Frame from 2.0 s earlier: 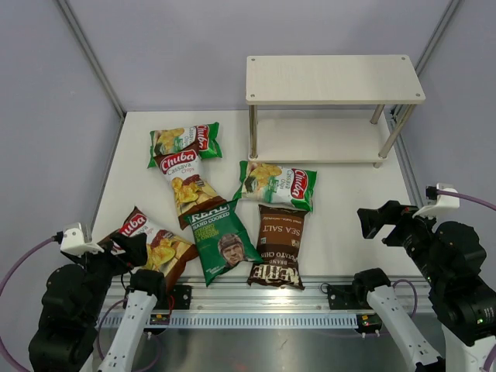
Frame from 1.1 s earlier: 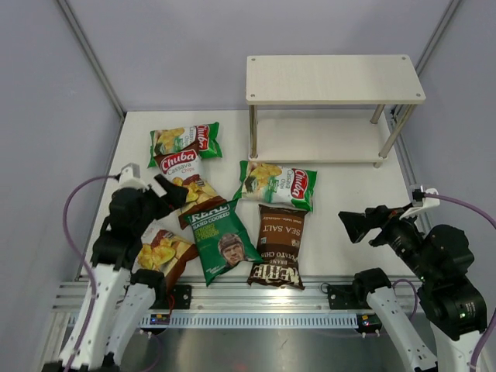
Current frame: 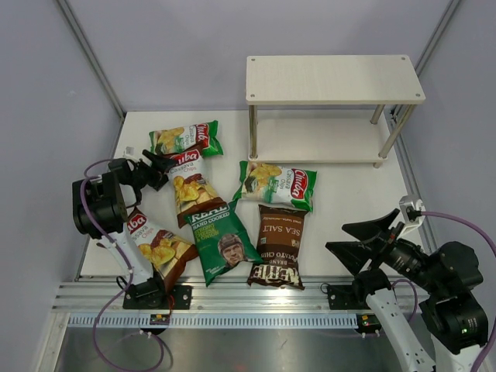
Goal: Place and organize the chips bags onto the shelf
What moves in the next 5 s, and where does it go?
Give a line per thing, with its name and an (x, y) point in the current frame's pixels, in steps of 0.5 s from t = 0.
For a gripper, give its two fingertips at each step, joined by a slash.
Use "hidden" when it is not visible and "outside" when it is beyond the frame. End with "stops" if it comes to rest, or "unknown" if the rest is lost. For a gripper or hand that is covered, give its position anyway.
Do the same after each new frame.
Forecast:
brown Chuba cassava chips bag: (191, 184) (190, 182) (179, 159) (171, 132) (205, 146) (235, 145) (250, 150) (255, 156) (258, 155) (297, 94) (365, 68)
robot's left gripper: (171, 174)/(176, 160) (172, 165)/(173, 162) (159, 144)/(159, 142) (146, 114)/(147, 112) (176, 126)/(176, 124) (212, 125)/(211, 123) (225, 132)/(224, 130) (226, 138)/(226, 134) (208, 148)/(215, 134) (173, 160)/(195, 151) (173, 190)/(202, 195)
robot's right gripper: (328, 241)/(343, 225) (327, 242)/(341, 225) (324, 237)/(338, 221) (307, 204)/(314, 196) (266, 184)/(267, 180) (247, 202)/(249, 192) (258, 197)/(261, 187) (267, 196)/(268, 195) (271, 198)/(272, 196) (293, 142)/(295, 142) (367, 85)/(368, 89)

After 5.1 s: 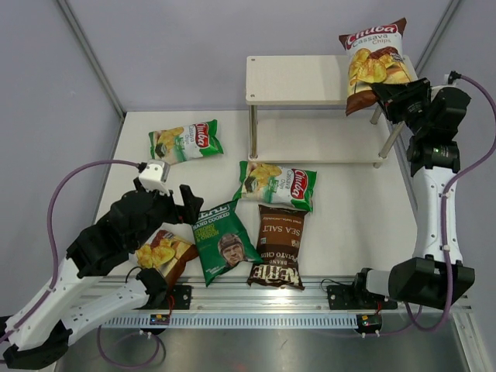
brown Chuba cassava chips bag: (375, 65) (393, 69) (395, 67) (396, 70) (397, 71) (397, 70) (396, 68) stops
robot's left gripper: (172, 193)/(202, 198) (175, 202)/(203, 210) (173, 203)/(201, 211) (172, 203)/(201, 210) (171, 203)/(199, 210) (171, 203)/(199, 210) (170, 203)/(199, 210) (170, 203)/(199, 210) (169, 203)/(198, 210) (169, 203)/(198, 210) (161, 202)/(191, 205)
robot's right gripper: (373, 86)/(373, 90) (396, 90)/(395, 94) (401, 89)/(400, 93) (405, 83)/(400, 101) (408, 85)/(401, 112) (412, 90)/(407, 105) (413, 89)/(409, 100) (401, 84)/(398, 96) (406, 84)/(403, 95) (411, 75)/(403, 104) (416, 98)/(410, 126)

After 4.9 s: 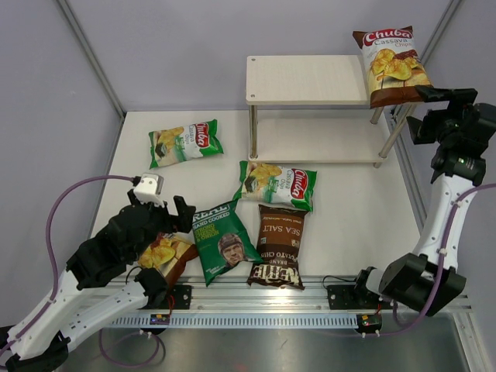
brown Chuba cassava chips bag: (152, 246) (152, 246) (152, 246) (152, 246) (152, 244) (157, 235) (157, 229) (154, 204) (174, 172) (172, 162) (175, 166)
robot's left gripper: (164, 202)/(194, 206) (160, 208)/(189, 206) (146, 236)/(170, 218) (126, 252)/(141, 225) (135, 255)/(147, 229) (145, 235)/(155, 218) (146, 225)/(151, 218) (139, 199)/(143, 192) (165, 168)/(167, 161) (149, 167)/(146, 160) (153, 174)/(150, 167)
robot's right gripper: (417, 87)/(410, 116) (368, 144)/(375, 160) (338, 173)/(343, 184) (340, 168)/(342, 180) (341, 163)/(342, 174) (342, 163)/(343, 173) (341, 163)/(342, 175) (330, 164)/(328, 175) (244, 212)/(248, 208) (197, 220)/(208, 205) (186, 202)/(202, 185)

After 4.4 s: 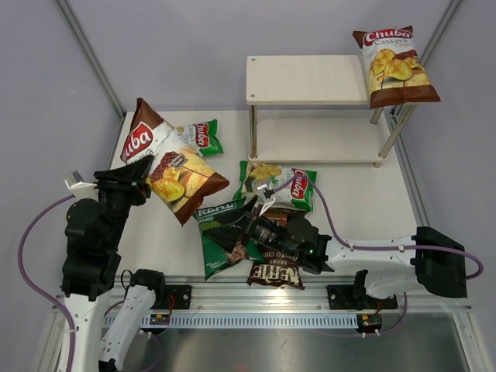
brown Chuba cassava chips bag: (171, 161) (174, 165) (178, 168) (183, 173) (230, 159) (283, 122) (301, 95) (316, 77) (329, 69) stops
robot's left gripper: (152, 162)/(150, 155) (151, 173)/(147, 166) (156, 173)/(152, 167) (165, 182)/(162, 163) (158, 185)/(169, 179) (148, 187)/(175, 185) (147, 203)/(175, 204) (156, 208)/(182, 210) stops
robot's right gripper: (204, 230)/(215, 216) (189, 204)/(204, 187) (186, 196)/(198, 185) (199, 198)/(204, 192) (244, 189)/(248, 184) (291, 148)/(296, 149) (308, 100)/(310, 106) (326, 88)/(325, 94) (334, 84)/(334, 91) (333, 81)/(332, 95) (337, 87)/(334, 104)

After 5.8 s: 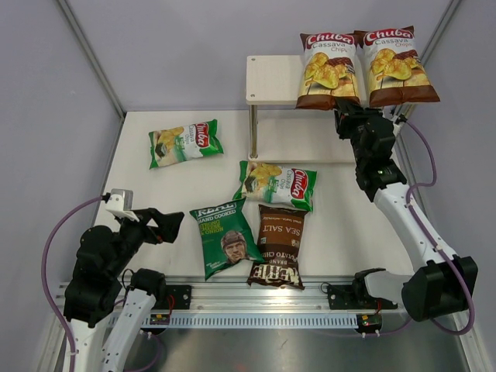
brown Kettle sea salt chips bag: (279, 247) (279, 247) (279, 247) (279, 247) (279, 247) (279, 247) (279, 247) (279, 247) (279, 246) (263, 234) (245, 205)
dark green REAL chips bag: (226, 238) (226, 238) (226, 238) (226, 238) (226, 238) (226, 238) (226, 238) (226, 238) (225, 239) (218, 239) (214, 238)
robot's left gripper: (156, 209)/(182, 212) (155, 210)/(181, 213) (154, 210)/(180, 214) (154, 210)/(180, 214) (168, 206)/(192, 205) (235, 219)/(257, 221) (258, 220)/(281, 223) (256, 223)/(280, 224) (266, 225)/(274, 225) (258, 218)/(259, 218) (223, 194)/(223, 194)
robot's right gripper: (338, 99)/(337, 104) (342, 89)/(340, 94) (343, 87)/(340, 99) (344, 83)/(339, 108) (334, 132)/(340, 151) (312, 205)/(326, 214) (317, 224)/(331, 227) (314, 228)/(328, 232) (314, 230)/(326, 234) (312, 230)/(324, 234) (306, 223)/(308, 226)

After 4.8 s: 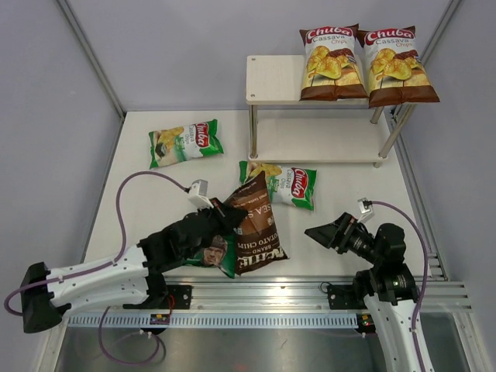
brown Kettle sea salt chips bag: (253, 226) (235, 180) (224, 151) (228, 155) (232, 160) (234, 164) (241, 162) (246, 155) (243, 170) (240, 178) (243, 187)
robot's left gripper: (245, 210)/(245, 210) (209, 175)/(209, 175) (200, 145)/(200, 145) (205, 152)/(205, 152) (211, 161)/(211, 161) (215, 167)/(214, 165) (192, 174)/(198, 158) (161, 178)/(184, 174) (182, 179)/(201, 180) (190, 182)/(197, 182) (191, 186)/(191, 186)
robot's right gripper: (306, 231)/(315, 235) (306, 214)/(305, 216) (262, 202)/(263, 201) (257, 194)/(254, 187) (256, 185)/(256, 182) (256, 186)/(257, 185) (265, 184)/(266, 183) (265, 172)/(266, 172) (271, 187)/(271, 187) (272, 195)/(271, 194) (276, 205)/(275, 204)

